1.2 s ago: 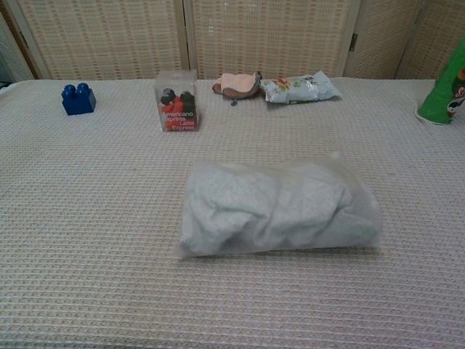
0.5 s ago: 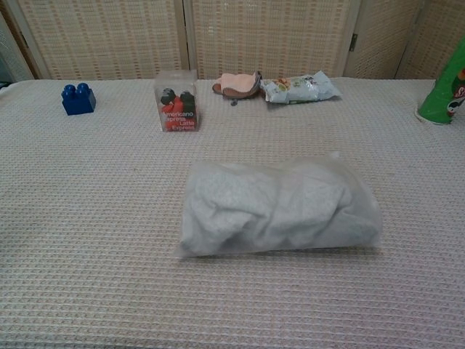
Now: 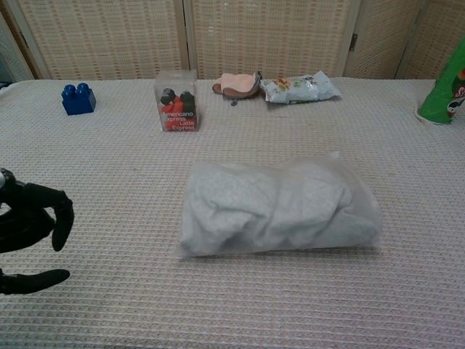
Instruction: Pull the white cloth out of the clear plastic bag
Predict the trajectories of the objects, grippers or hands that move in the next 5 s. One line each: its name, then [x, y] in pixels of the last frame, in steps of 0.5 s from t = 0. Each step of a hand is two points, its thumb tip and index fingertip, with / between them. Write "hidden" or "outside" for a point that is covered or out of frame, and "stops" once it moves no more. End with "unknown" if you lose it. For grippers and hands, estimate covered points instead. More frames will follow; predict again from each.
clear plastic bag: [280, 207] [280, 207] [280, 207] [280, 207] [280, 207] [280, 207] [278, 206] [275, 206] [270, 207] [271, 205] [271, 203]
left robot hand: [69, 273]/[57, 250] [122, 265]/[132, 235] [169, 264]/[180, 230] [198, 262]/[206, 231] [201, 257]/[208, 230] [193, 248]/[198, 233] [187, 238]/[190, 235] [181, 233]/[185, 231] [175, 227]/[178, 225] [177, 221]/[180, 219] [177, 213]/[179, 211]
right robot hand: outside outside outside outside outside outside outside [464, 196]/[442, 165] [410, 226]/[399, 202] [379, 229]/[371, 208] [359, 230]/[356, 205]

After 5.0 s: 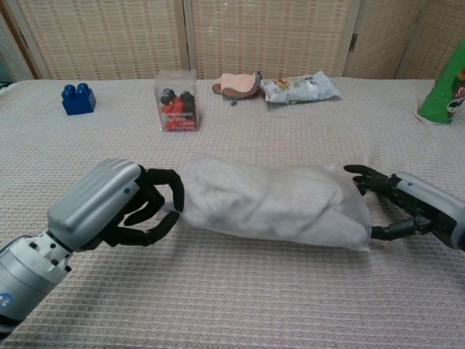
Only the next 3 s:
clear plastic bag: [271, 203] [273, 203] [264, 199] [210, 189] [149, 188] [149, 188] [160, 190]
white cloth: [270, 203] [275, 203] [303, 198] [364, 188] [397, 214] [409, 218] [412, 220]
left robot hand: [177, 213]/[179, 211] [174, 207]/[176, 204] [158, 196]/[161, 194] [112, 180]/[114, 177] [52, 165]/[54, 162] [44, 179]/[58, 149] [45, 197]/[73, 132]
right robot hand: [359, 230]/[356, 205] [372, 220]/[376, 210] [411, 194]/[423, 190] outside outside outside outside

